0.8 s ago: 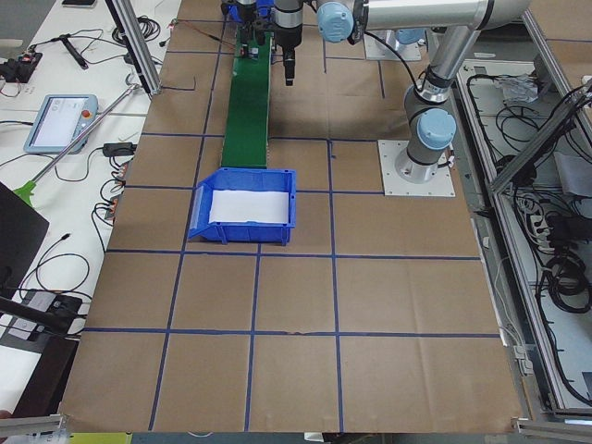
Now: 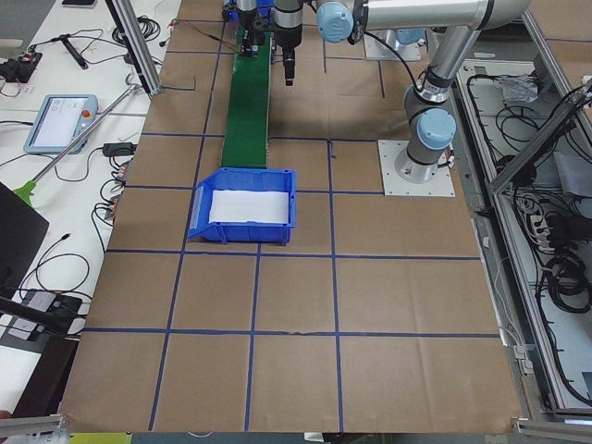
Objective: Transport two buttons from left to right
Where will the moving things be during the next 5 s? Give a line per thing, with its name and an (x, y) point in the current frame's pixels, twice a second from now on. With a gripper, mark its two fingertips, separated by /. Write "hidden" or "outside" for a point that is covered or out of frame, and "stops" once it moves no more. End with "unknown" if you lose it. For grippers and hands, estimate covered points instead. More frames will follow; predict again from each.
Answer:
robot's right gripper: (250, 55)/(252, 50) (244, 28)/(246, 23) outside outside outside outside (249, 3)/outside (248, 4)/outside (244, 1)/outside outside outside

